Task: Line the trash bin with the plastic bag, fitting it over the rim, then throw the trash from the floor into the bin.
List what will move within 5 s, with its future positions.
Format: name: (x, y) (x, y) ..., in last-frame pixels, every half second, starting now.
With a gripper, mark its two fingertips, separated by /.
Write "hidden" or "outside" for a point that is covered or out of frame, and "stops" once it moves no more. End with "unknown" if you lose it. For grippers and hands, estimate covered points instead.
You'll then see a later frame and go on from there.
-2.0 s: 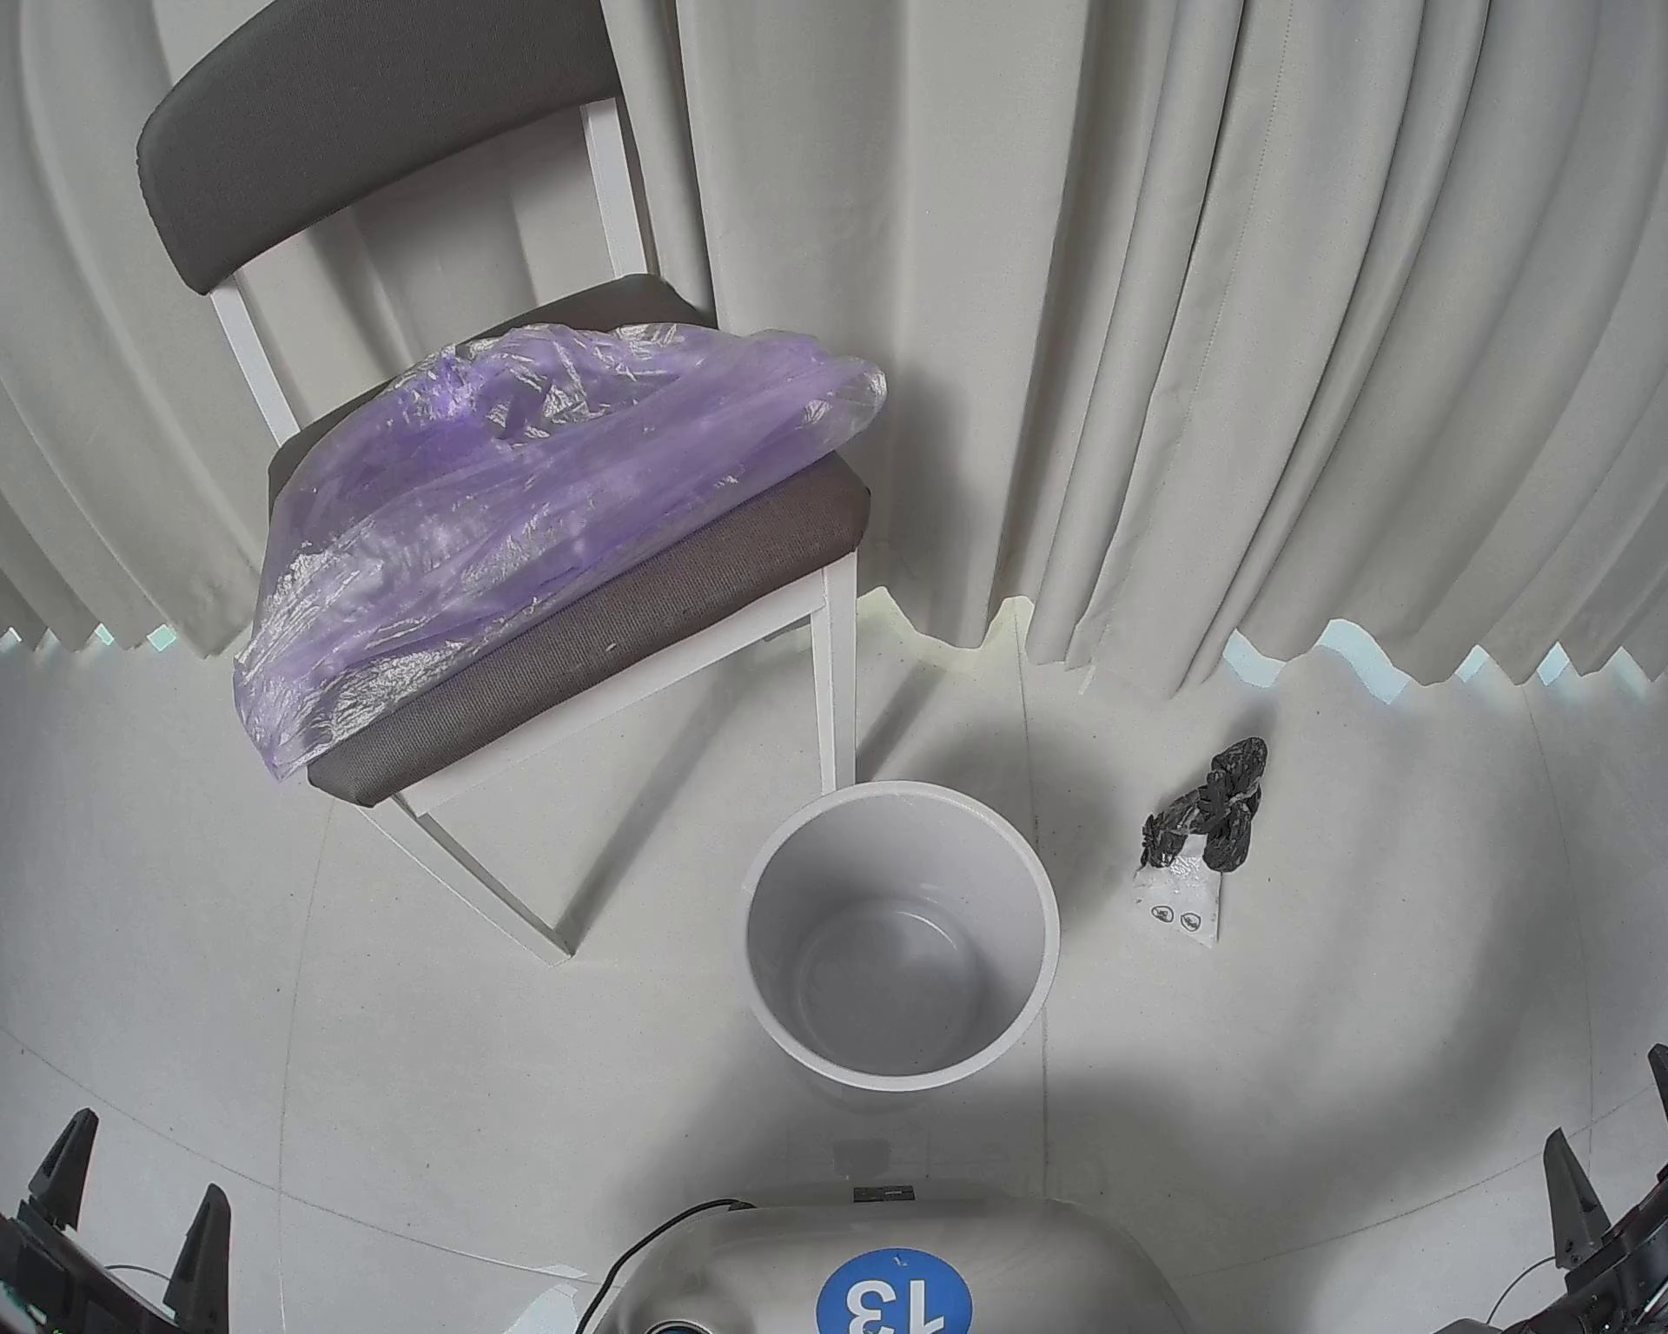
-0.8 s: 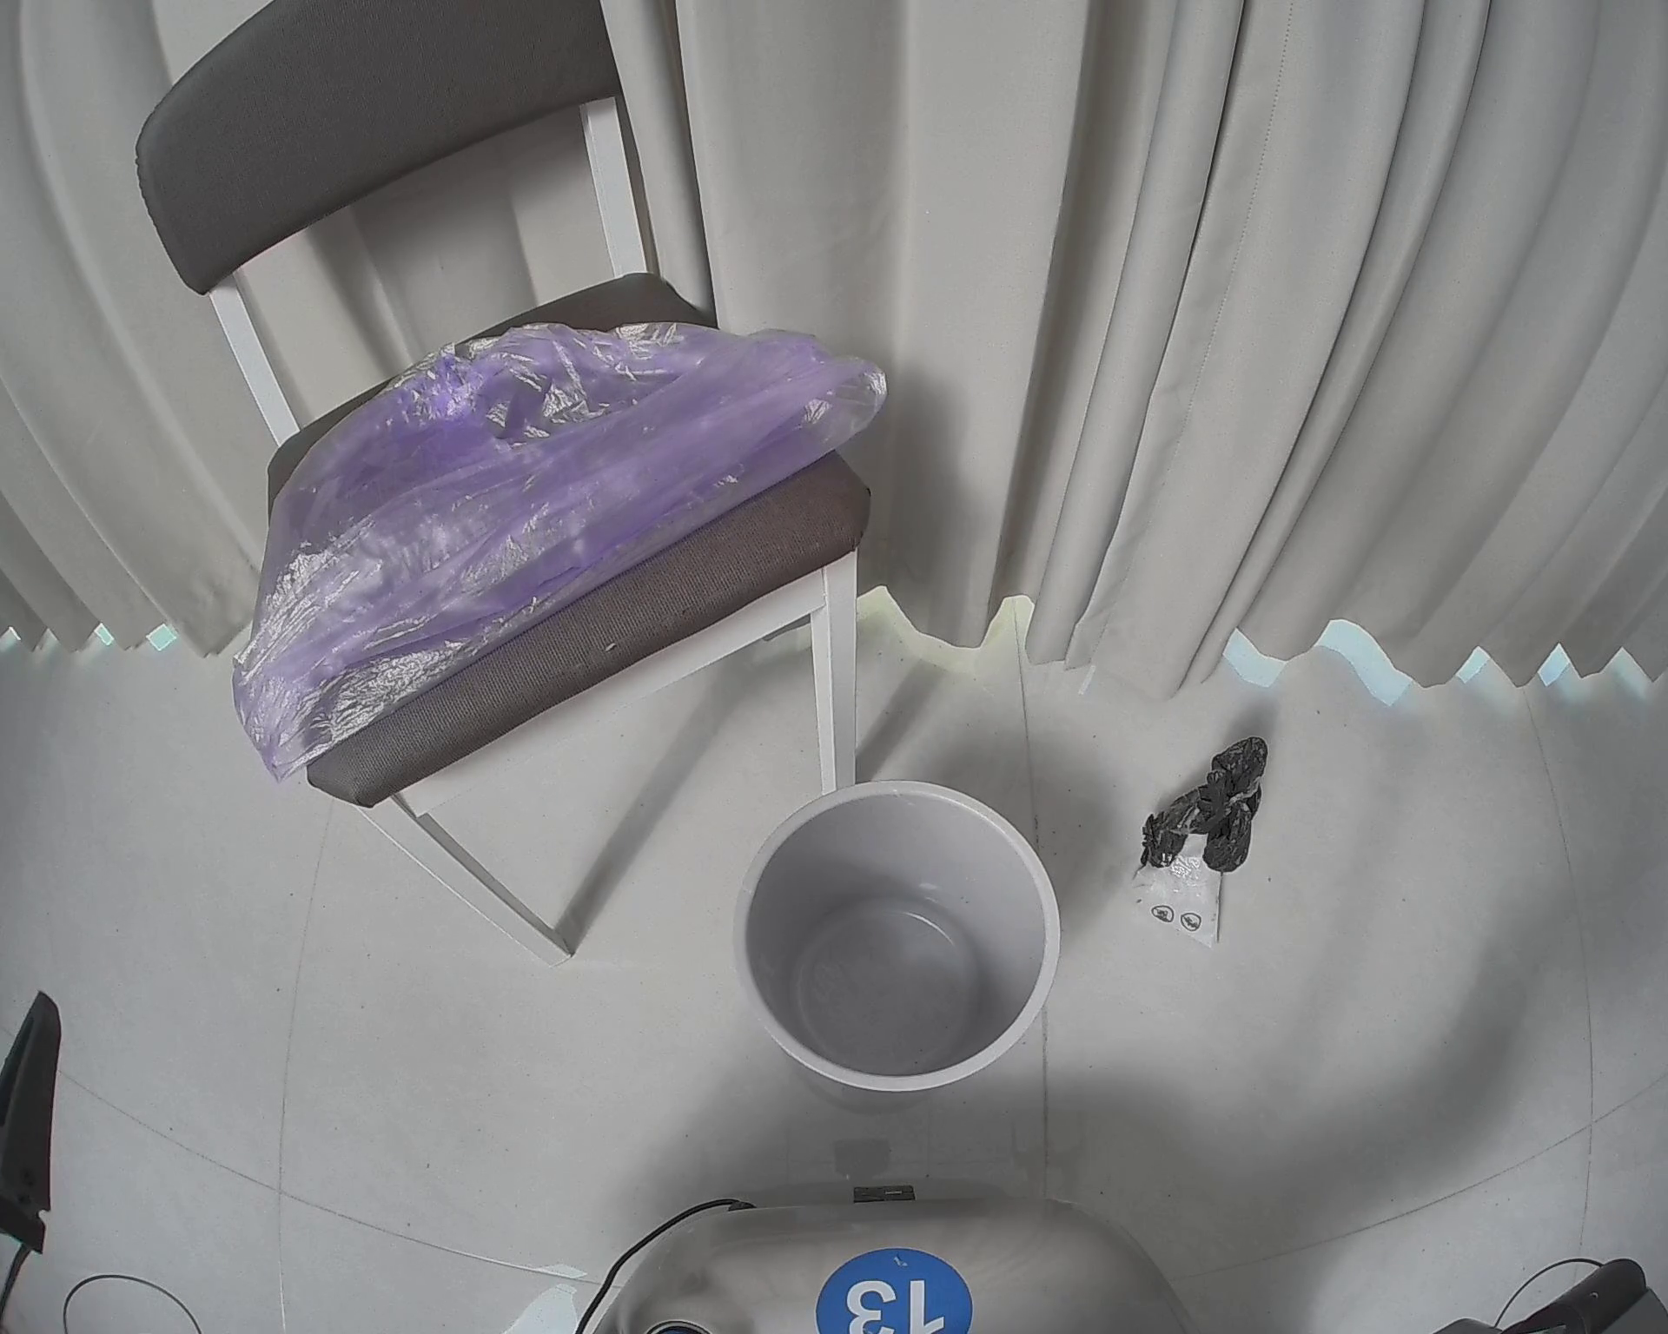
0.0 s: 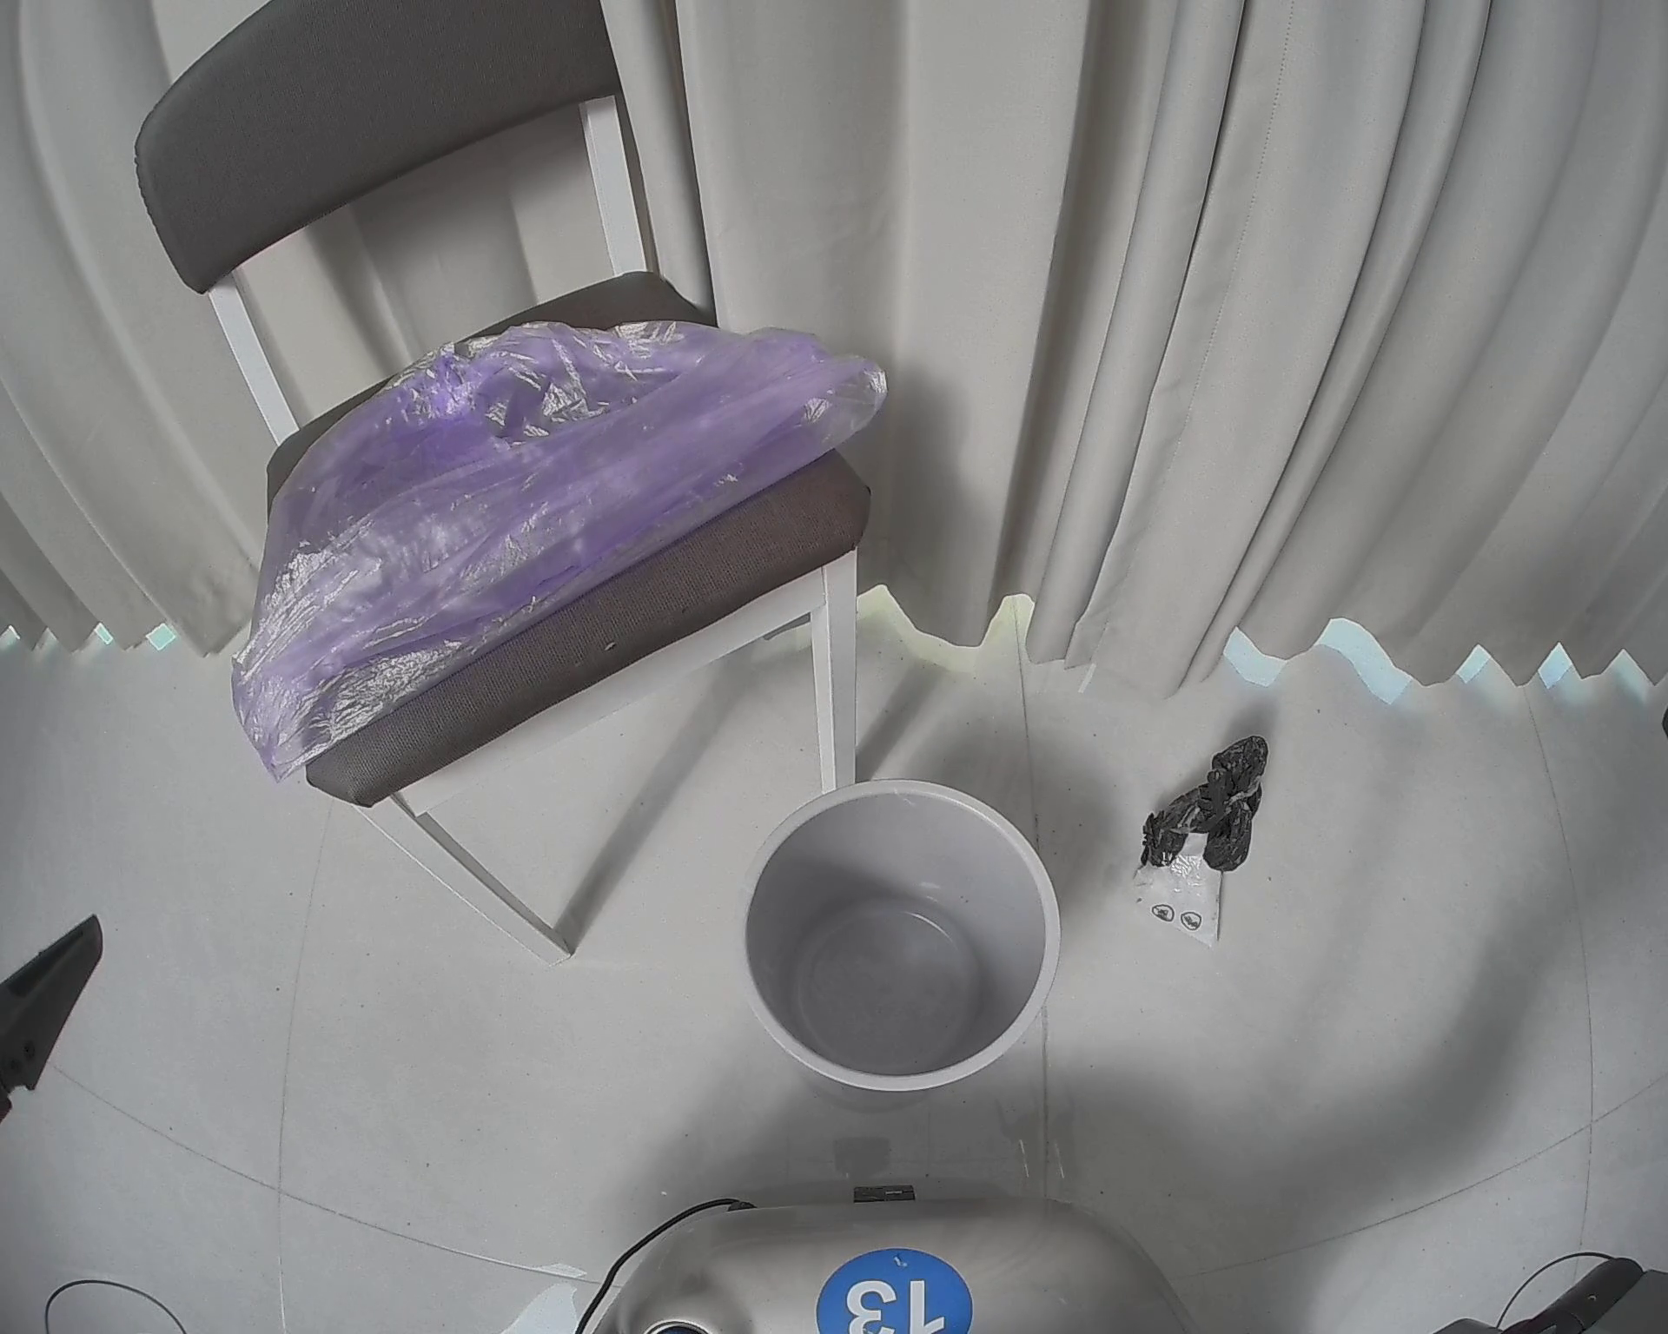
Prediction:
purple plastic bag: (508, 500) (508, 500) (508, 500) (508, 500) (510, 498) (516, 491) (515, 487) (512, 489) (506, 464) (498, 420) (491, 377)
robot's left gripper: outside/(100, 930) (20, 764)/(144, 860) (87, 705)/(219, 785) (157, 679)/(289, 759) (183, 646)/(307, 730) (194, 606)/(317, 678) (169, 577)/(294, 648) (202, 601)/(209, 604) (156, 498)/(163, 501) (188, 329)/(195, 332) (249, 101)/(258, 101)
robot's right gripper: outside (1635, 552)/outside (1661, 450)/outside (1655, 457)/outside (1651, 458)/outside (1651, 454)/outside (1655, 440)/outside (1644, 450)/outside (1616, 466)/outside (1540, 647)/(1614, 606) (1502, 743)/(1586, 666)

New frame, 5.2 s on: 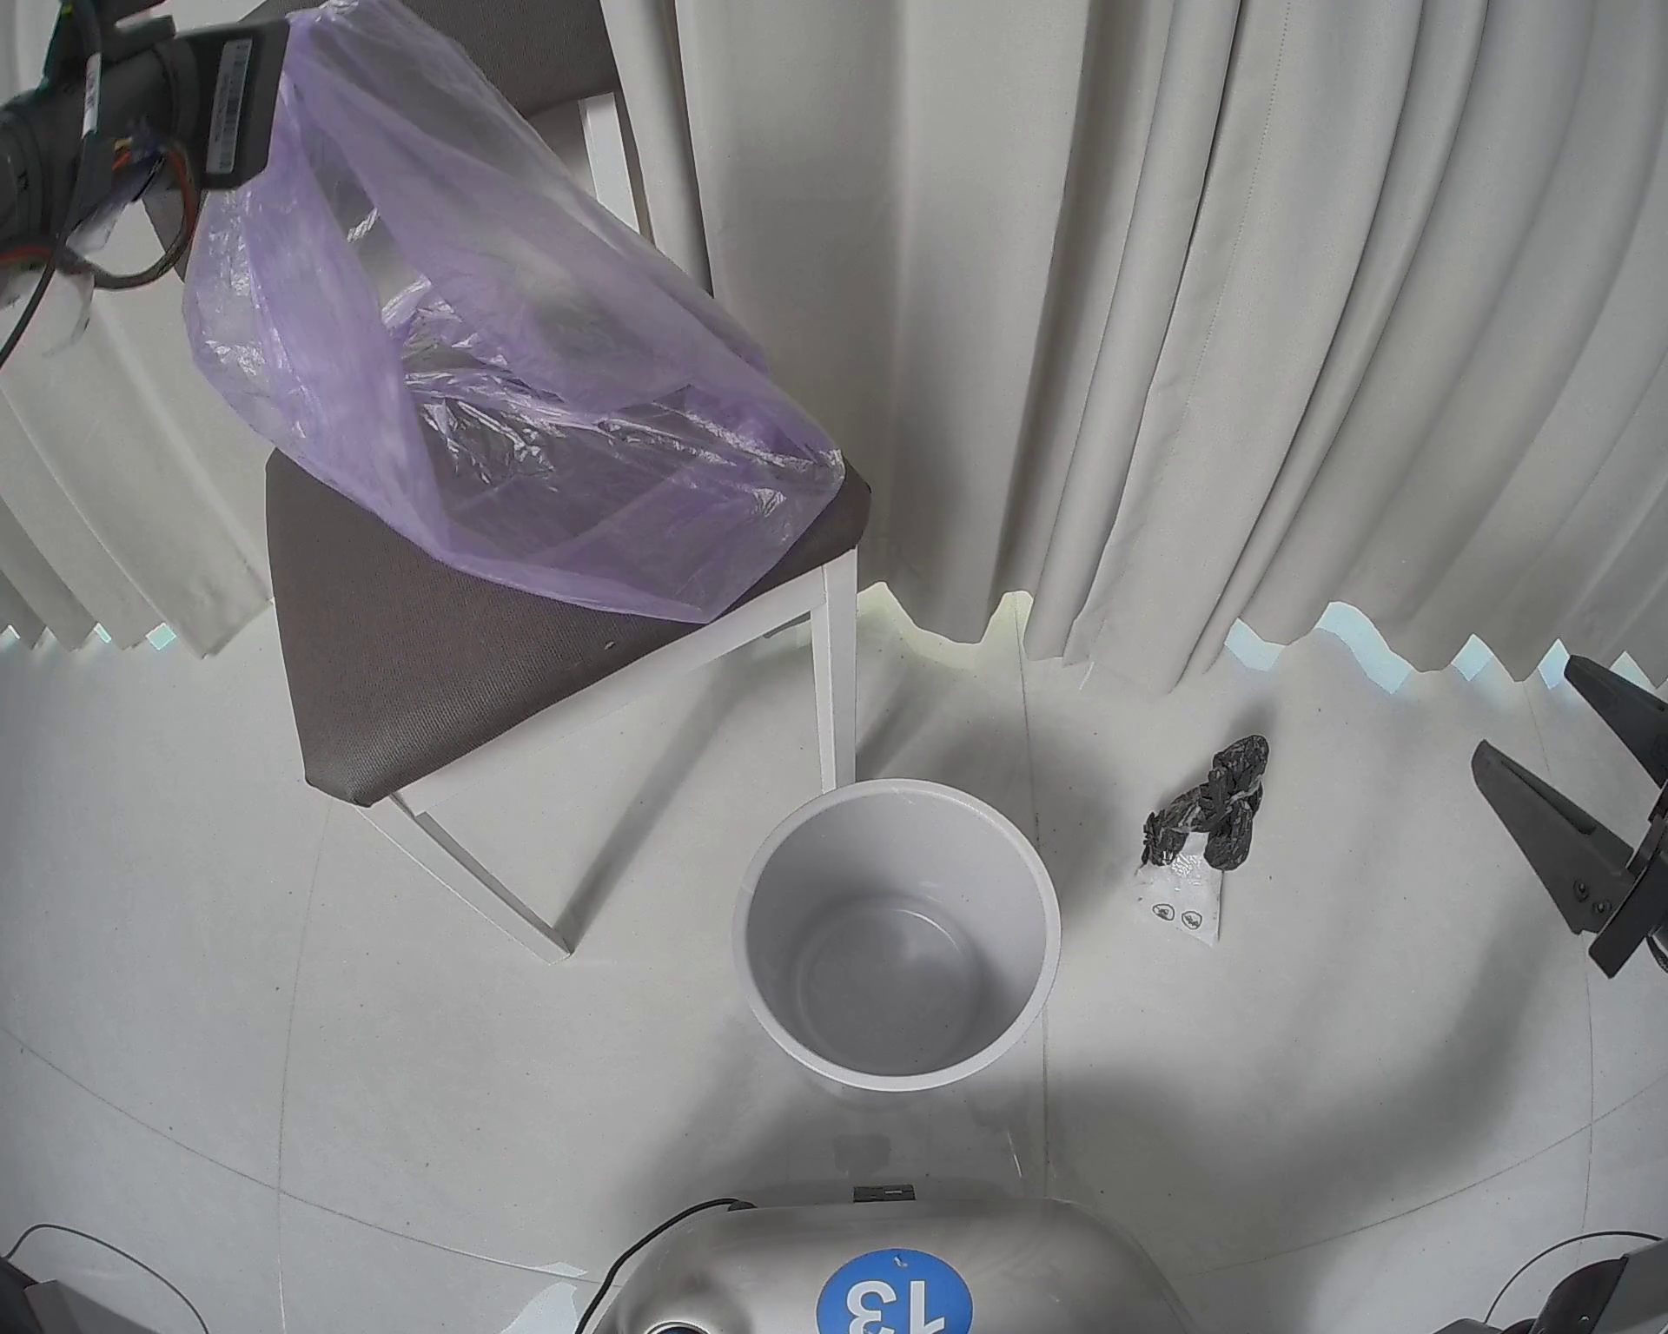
purple plastic bag: (487, 360) (483, 359) (535, 368) (608, 387) (619, 418) (572, 423) (568, 421) (579, 419) (589, 417) (613, 419) (637, 421)
robot's left gripper: (293, 33)/(302, 33) outside outside outside outside outside outside outside outside stops
robot's right gripper: (1484, 768)/(1568, 684) (1410, 748)/(1503, 642) (1196, 745)/(1329, 649) (952, 832)/(1108, 754) (872, 768)/(1028, 752) (824, 760)/(981, 763) (776, 741)/(924, 773) (689, 874)/(847, 880) (752, 718)/(896, 766) (831, 716)/(978, 750) (887, 666)/(1031, 706)

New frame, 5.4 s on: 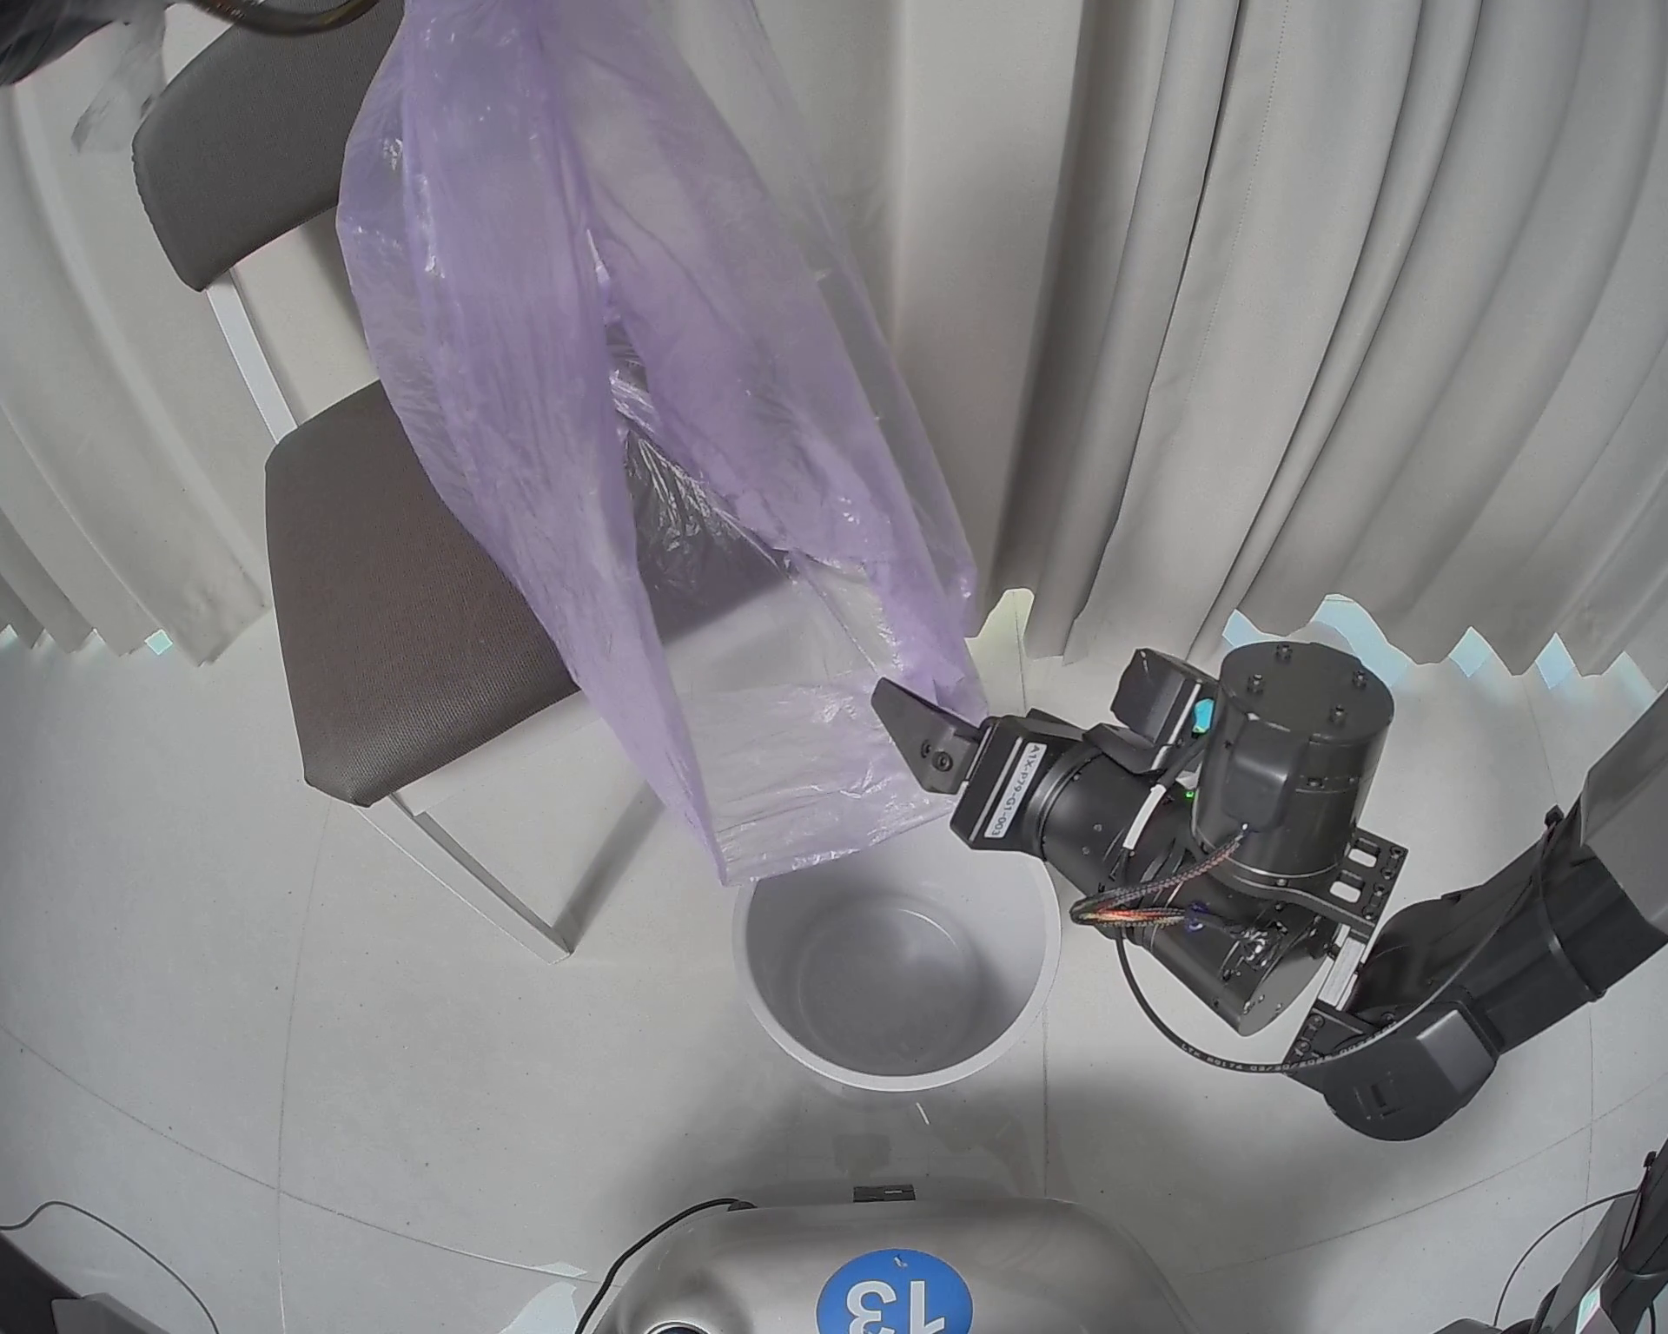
purple plastic bag: (657, 422) (713, 456) (770, 490) (826, 524) (903, 657) (979, 791) (1056, 925) (1034, 926) (955, 895) (954, 884) (970, 902)
robot's left gripper: outside outside outside (468, 178)/(481, 184) (492, 443)/(502, 451) (602, 653)/(611, 662) (810, 829)/(820, 838) (881, 909)/(891, 917) (951, 826)/(961, 831) (941, 815)/(949, 819) (926, 836)/(934, 838)
robot's right gripper: (879, 700)/(1023, 731) (884, 743)/(970, 756) (1008, 716)/(1015, 717) (1180, 775)/(1186, 772) (1328, 890)/(1333, 884) (1366, 900)/(1371, 892) (1320, 949)/(1324, 940) (1216, 897)/(1221, 890) (1105, 850)/(1112, 845) (1103, 857)/(1110, 854) (1110, 887)/(1116, 884)

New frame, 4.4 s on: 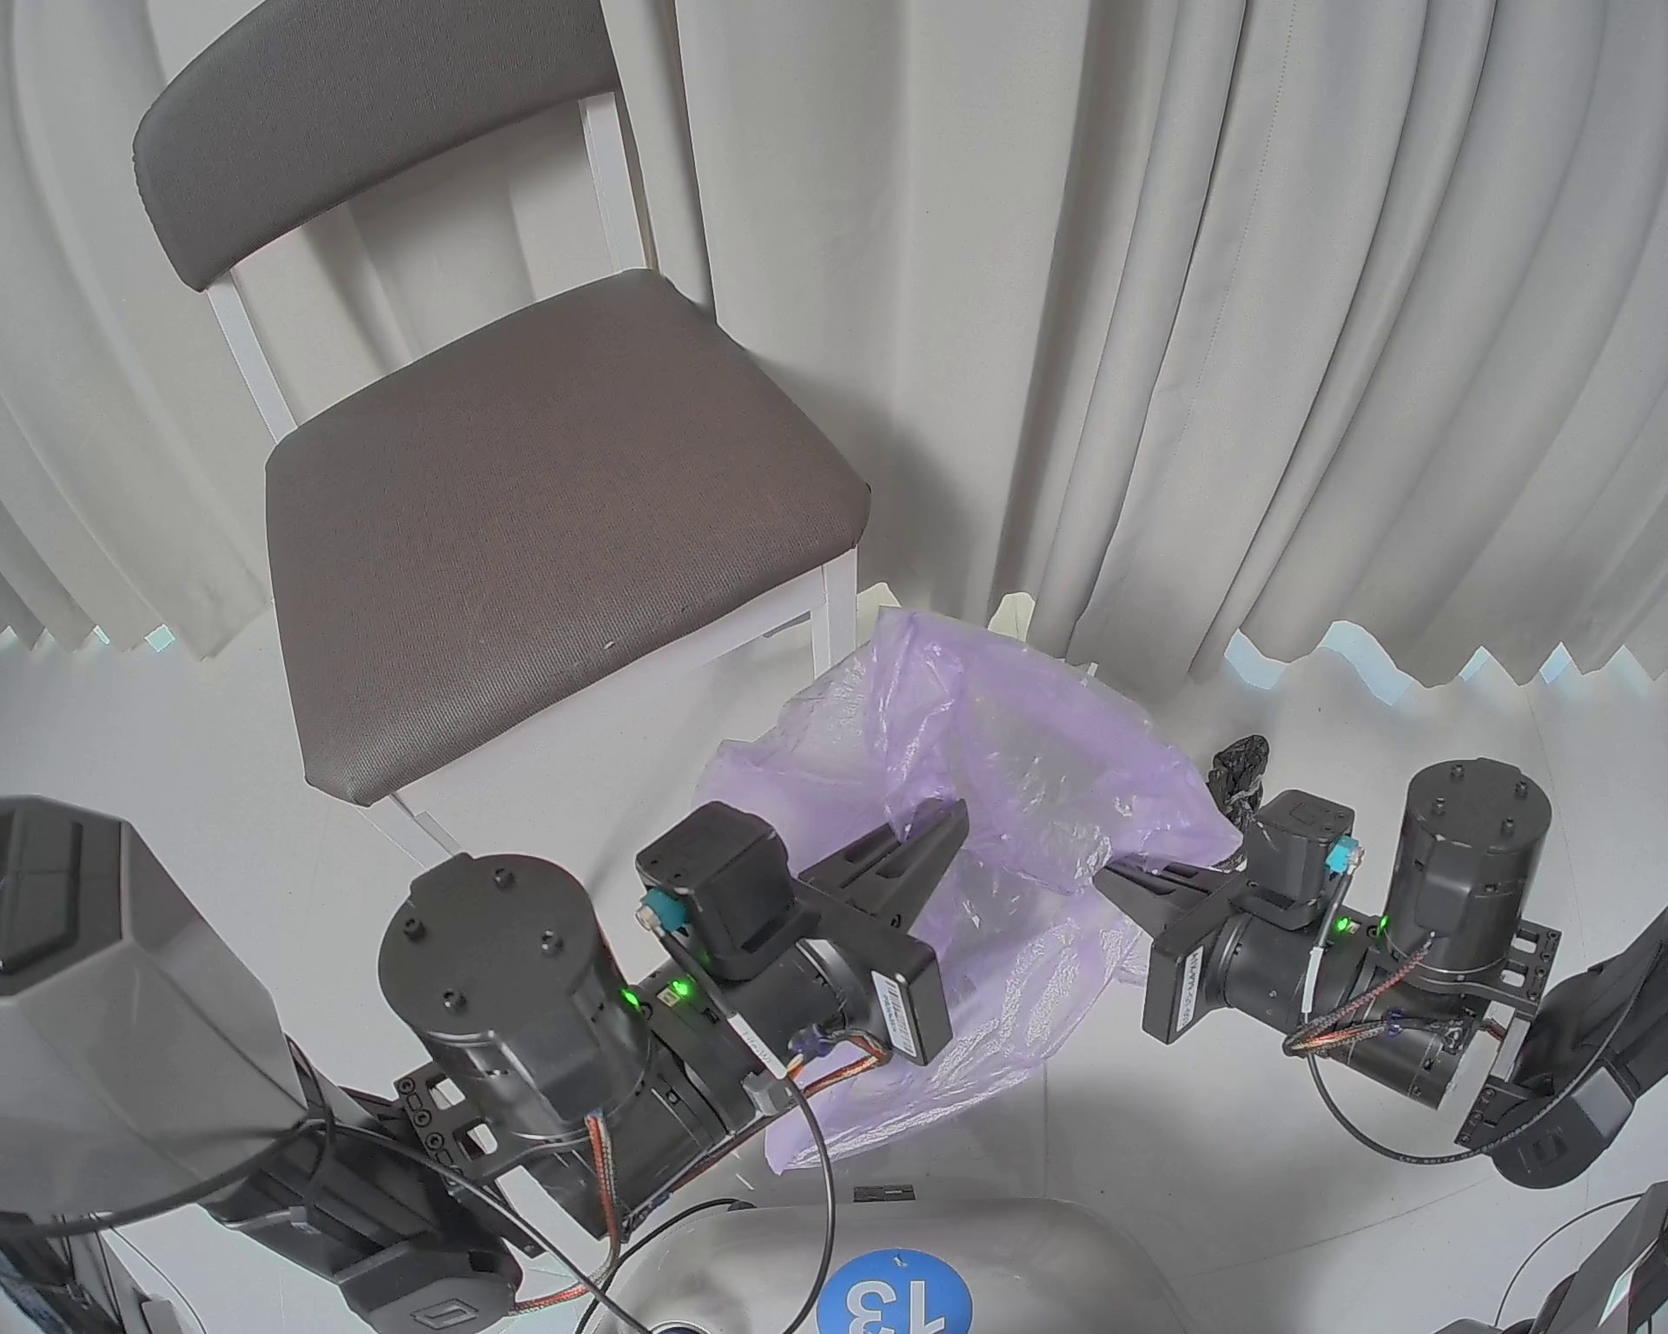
purple plastic bag: (951, 881) (967, 898) (979, 917) (977, 940) (974, 943) (951, 928) (903, 911) (882, 903) (891, 912) (895, 924) (899, 935)
robot's left gripper: (952, 822)/(962, 826) (929, 830)/(937, 832) (944, 868)/(952, 870) (957, 890)/(963, 891) (910, 895)/(915, 895) (821, 866)/(827, 868) (712, 845)/(718, 846) (680, 800)/(686, 802) (699, 804)/(705, 806) (715, 844)/(721, 845) (617, 863)/(623, 866)
robot's right gripper: (1102, 870)/(1109, 866) (1109, 869)/(1115, 866) (1117, 928)/(1123, 925) (1145, 949)/(1150, 945) (1155, 953)/(1161, 949) (1143, 913)/(1148, 908) (1066, 793)/(1073, 792) (1002, 795)/(1008, 795) (1085, 868)/(1091, 866) (1150, 907)/(1156, 904) (1220, 924)/(1226, 920)

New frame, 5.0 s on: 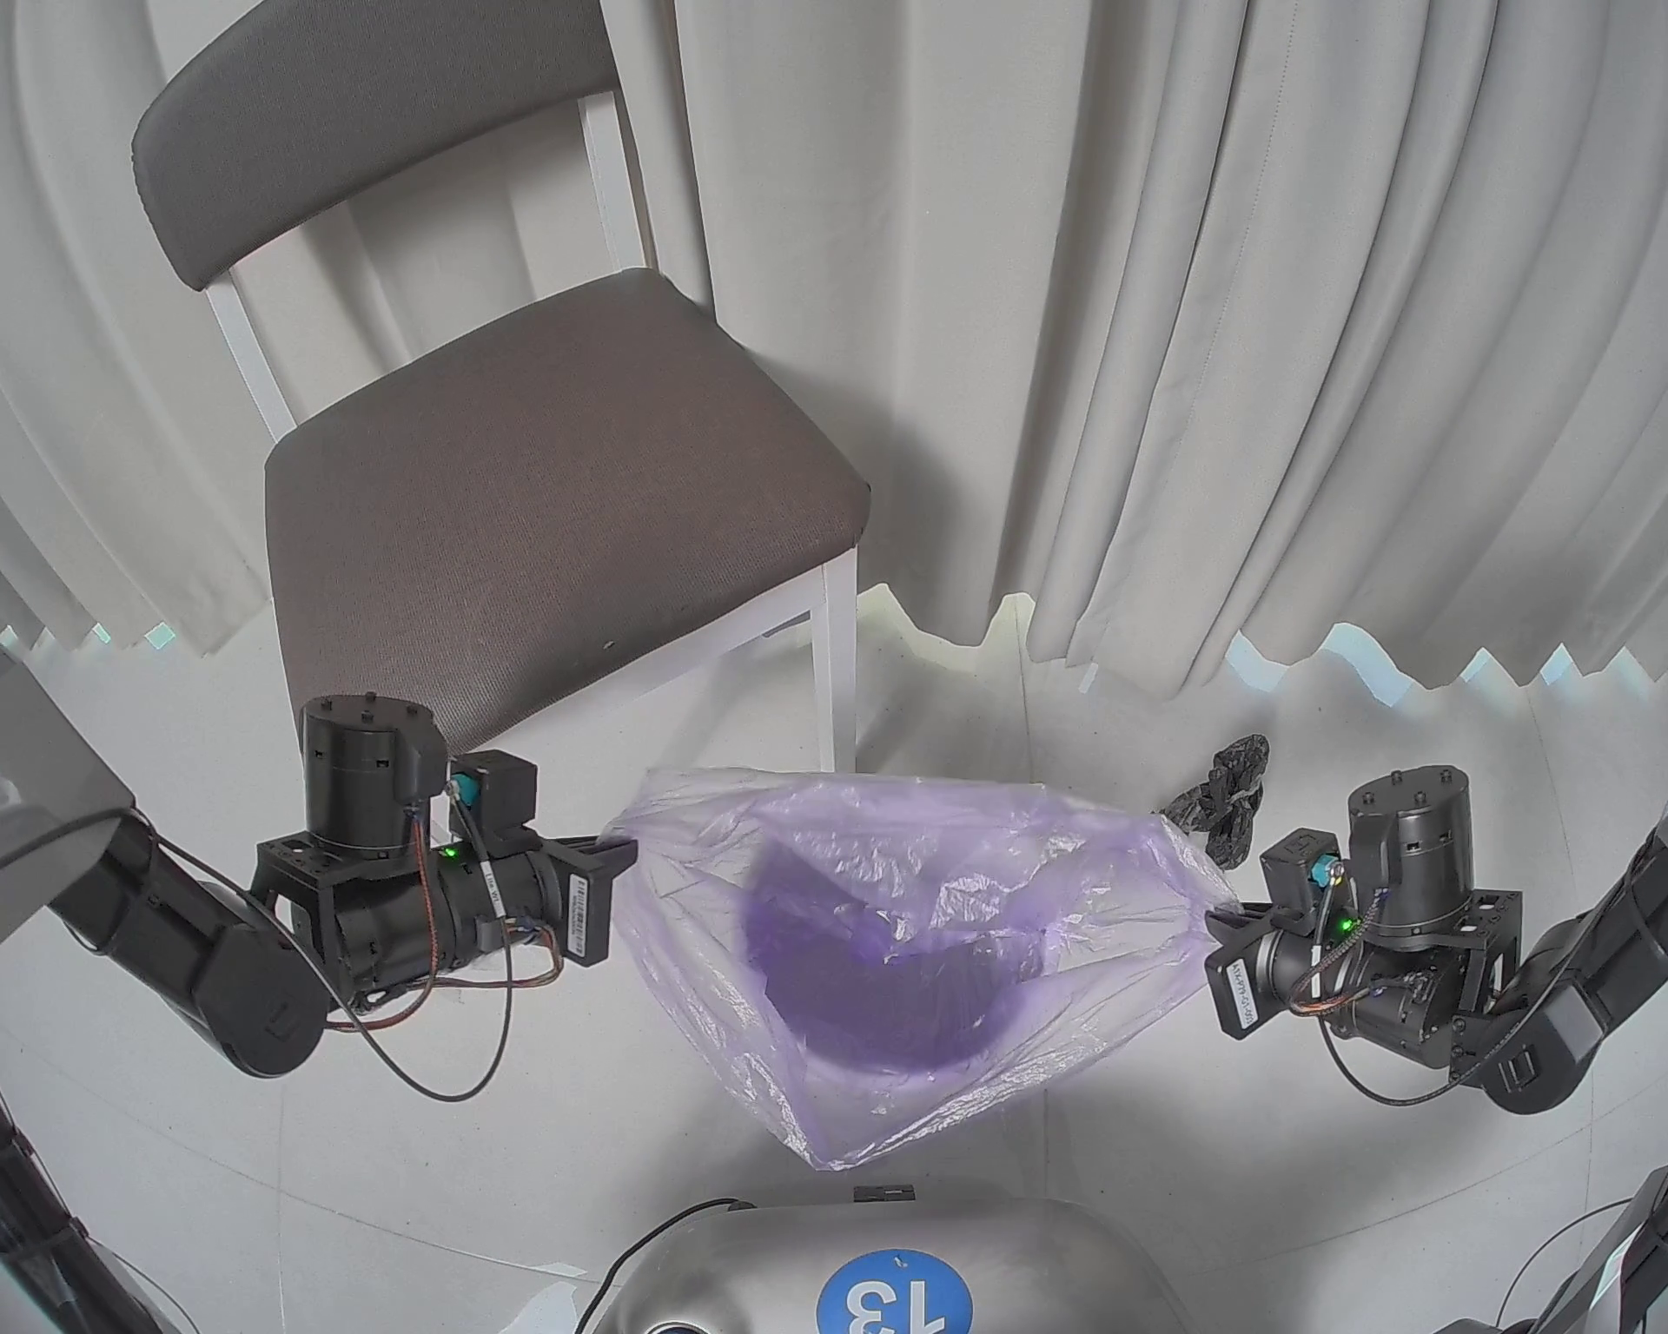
purple plastic bag: (899, 935) (908, 970) (914, 994) (906, 956) (917, 997) (927, 1018) (938, 1040) (925, 1000) (897, 972) (902, 985) (901, 968)
robot's left gripper: (617, 863)/(623, 866) (617, 904)/(622, 907) (634, 935)/(639, 939) (660, 872)/(666, 874) (624, 939)/(630, 943) (595, 963)/(600, 967) (602, 1010)/(607, 1014) (645, 959)/(651, 962) (637, 902)/(642, 905) (617, 913)/(622, 915) (653, 881)/(659, 883)
robot's right gripper: (1220, 924)/(1226, 920) (1242, 956)/(1247, 952) (1232, 989)/(1237, 984) (1177, 916)/(1182, 913) (1256, 986)/(1261, 981) (1293, 986)/(1298, 981) (1294, 1018)/(1298, 1012) (1210, 951)/(1215, 947) (1146, 918)/(1151, 916) (1170, 999)/(1175, 995) (1159, 963)/(1164, 959)

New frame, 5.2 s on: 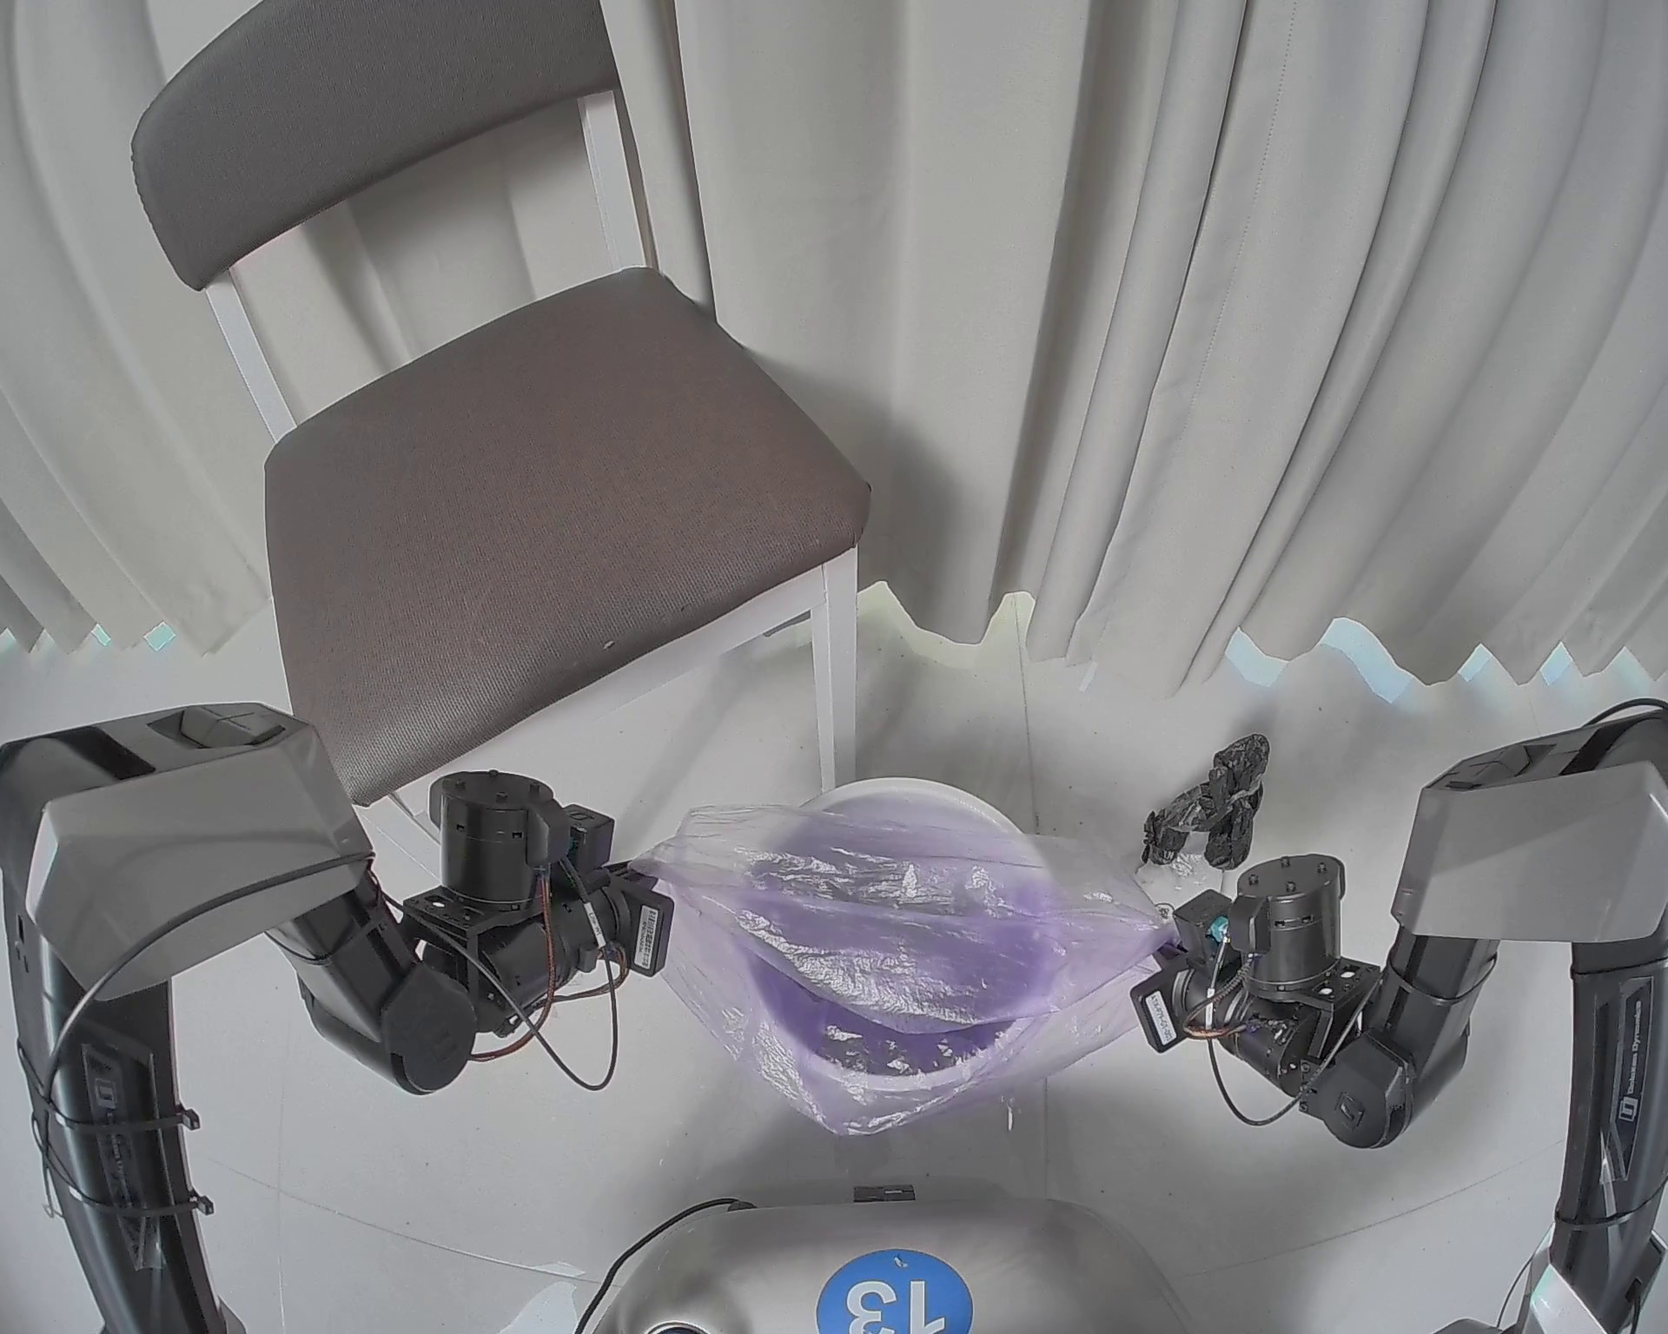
robot's left gripper: (650, 877)/(656, 879) (630, 878)/(635, 880) (650, 878)/(655, 881) (657, 889)/(662, 891) (673, 876)/(678, 879) (666, 861)/(672, 863) (641, 858)/(681, 878) (591, 843)/(702, 898) (570, 857)/(678, 923) (582, 863)/(689, 921) (586, 864)/(695, 924)
robot's right gripper: (1158, 940)/(1163, 937) (1169, 926)/(1174, 923) (1153, 956)/(1158, 953) (1151, 960)/(1164, 953) (1151, 982)/(1256, 900) (1034, 940)/(1152, 847) (893, 971)/(1014, 860) (843, 1062)/(925, 923) (824, 1040)/(892, 905) (849, 1023)/(906, 893) (878, 989)/(937, 869)

